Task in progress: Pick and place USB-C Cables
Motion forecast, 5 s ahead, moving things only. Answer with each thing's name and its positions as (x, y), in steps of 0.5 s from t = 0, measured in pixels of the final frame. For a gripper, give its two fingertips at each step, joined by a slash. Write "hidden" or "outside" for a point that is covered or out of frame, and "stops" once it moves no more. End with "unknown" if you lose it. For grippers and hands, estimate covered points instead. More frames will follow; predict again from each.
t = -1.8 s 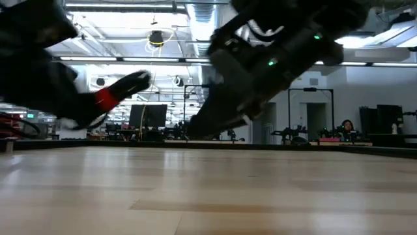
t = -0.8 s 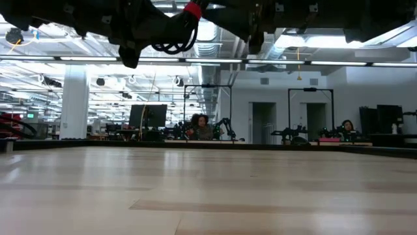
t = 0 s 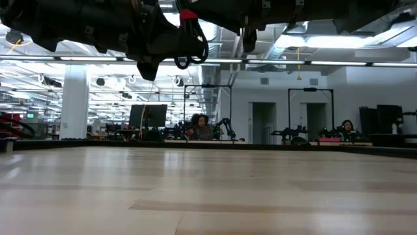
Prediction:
coiled black USB-C cable with red strap: (190, 23) (188, 31) (187, 34) (187, 38) (231, 48) (302, 62) hidden hidden hidden hidden hidden
robot's left gripper: (205, 47)/(205, 45) (202, 58)/(203, 56) (200, 62)/(201, 61) (201, 63)/(202, 61) (197, 75)/(199, 70) (189, 59)/(194, 53) (193, 60)/(198, 54) (195, 59)/(199, 52) (195, 58)/(200, 51) (195, 39)/(199, 31) (166, 36)/(168, 26)
robot's right gripper: (192, 22)/(193, 24) (192, 26)/(193, 28) (186, 17)/(193, 29) (179, 16)/(185, 26) (200, 41)/(201, 42) (273, 61)/(273, 63) (391, 41)/(390, 47) outside outside (362, 26)/(357, 45) (243, 25)/(242, 36)

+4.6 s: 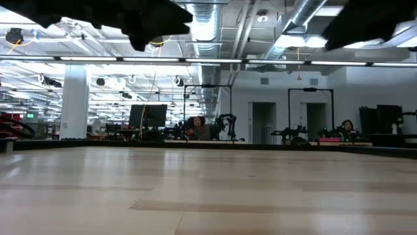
robot's left gripper: (191, 30)/(195, 21) (158, 33)/(160, 24) (128, 20)/(129, 13) (129, 33)/(129, 27) (121, 25)/(120, 21) (113, 26)/(112, 21) (110, 23)/(109, 19) (104, 28)/(102, 25) (107, 34)/(105, 30) (111, 54)/(109, 51) (110, 53)/(108, 50)
robot's right gripper: (323, 39)/(325, 50) (237, 25)/(237, 32) outside (305, 4)/(303, 9) outside/(336, 2) outside/(345, 2) (336, 20)/(335, 21) (337, 25)/(336, 26) (344, 16)/(344, 17) (338, 34)/(337, 35) (328, 52)/(327, 54)

